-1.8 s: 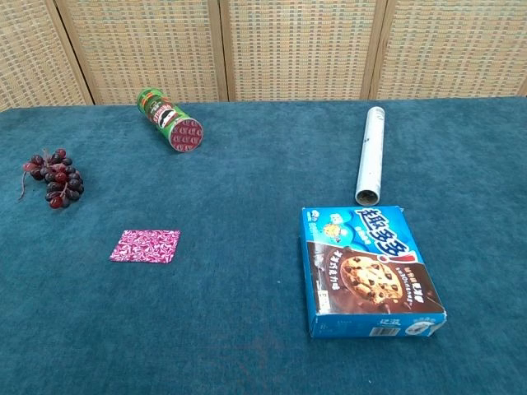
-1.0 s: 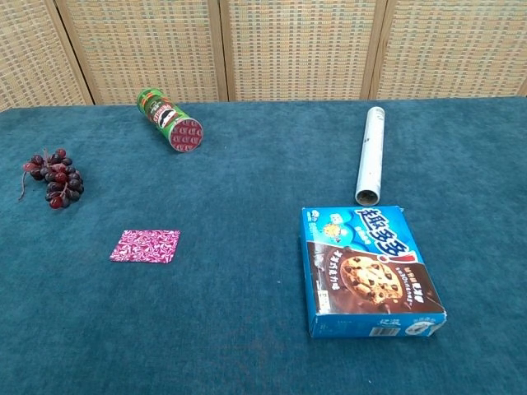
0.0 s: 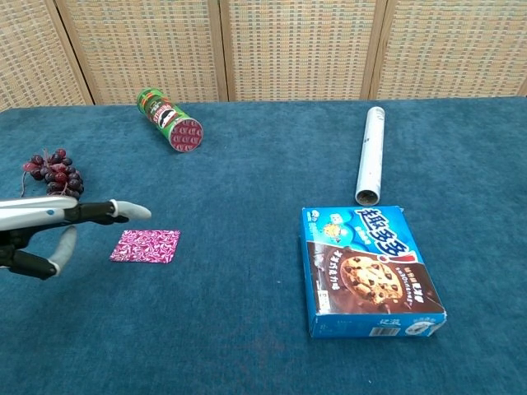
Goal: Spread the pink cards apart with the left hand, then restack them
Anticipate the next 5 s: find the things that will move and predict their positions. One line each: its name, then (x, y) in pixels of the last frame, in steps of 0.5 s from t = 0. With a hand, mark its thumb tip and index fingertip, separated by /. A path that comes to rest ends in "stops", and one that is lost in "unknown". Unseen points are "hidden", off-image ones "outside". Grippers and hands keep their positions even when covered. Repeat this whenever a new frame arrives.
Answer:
pink patterned card: (145, 246) (145, 246) (130, 235) (108, 224) (81, 218) stops
pink patterned card: hidden hidden hidden (135, 238) (135, 238) (135, 238) (135, 238) (138, 226) (138, 206) stops
left robot hand: (72, 228)/(151, 215) (110, 249)/(180, 239) (99, 240)/(164, 232) (80, 230)/(141, 222) (54, 207)/(118, 197) (66, 211)/(140, 201) (83, 236)/(154, 229) (97, 233)/(158, 229) (106, 204)/(160, 200) (85, 192)/(121, 147) (59, 221)/(94, 153)

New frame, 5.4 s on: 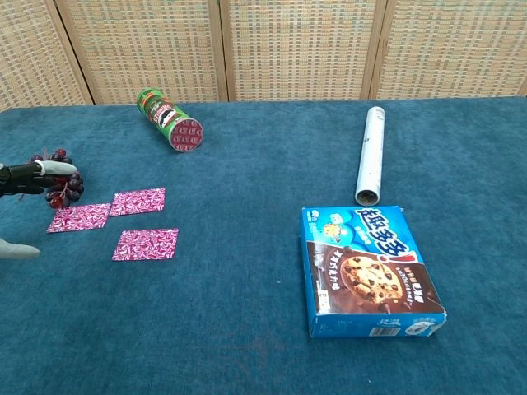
bunch of dark red grapes: (56, 176) (56, 176) (40, 169) (30, 164) stops
left robot hand: (39, 252)/(77, 170) (67, 246)/(96, 174) (40, 217)/(54, 157) (6, 187)/(27, 143) (23, 196)/(50, 157) (68, 204)/(88, 167) (118, 195)/(130, 165) (125, 206)/(136, 176) (130, 217)/(138, 188) (132, 218)/(139, 191) (129, 213)/(135, 187)

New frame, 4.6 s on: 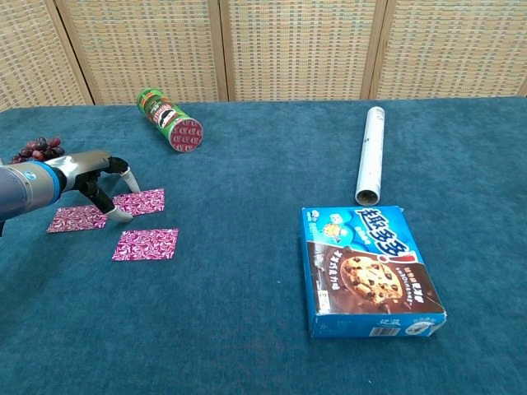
pink patterned card: (137, 203) (134, 198) (118, 199) (91, 212) (82, 212) (81, 211) (83, 216) stops
left robot hand: (133, 218)/(138, 192) (128, 212)/(134, 186) (110, 214)/(117, 187) (82, 229)/(94, 199) (72, 228)/(84, 199) (71, 227)/(82, 199) (73, 230)/(89, 194) (96, 228)/(122, 180) (130, 242)/(152, 196) (142, 256)/(160, 214) (144, 263)/(159, 224)

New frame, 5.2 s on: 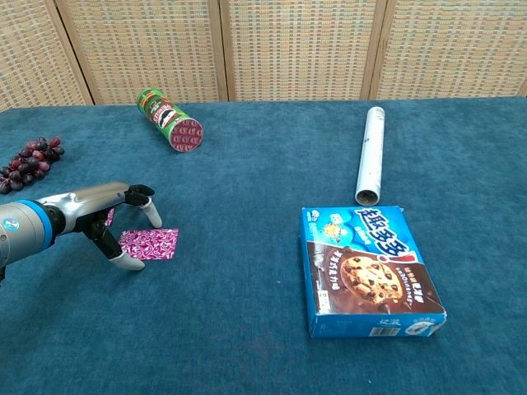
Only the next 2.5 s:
pink patterned card: (146, 244) (142, 244) (123, 231) (72, 220) (73, 216) (80, 216)
left robot hand: (144, 266)/(159, 227) (142, 260)/(153, 228) (122, 246)/(133, 215) (74, 234)/(83, 206) (75, 228)/(82, 202) (79, 225)/(88, 165)

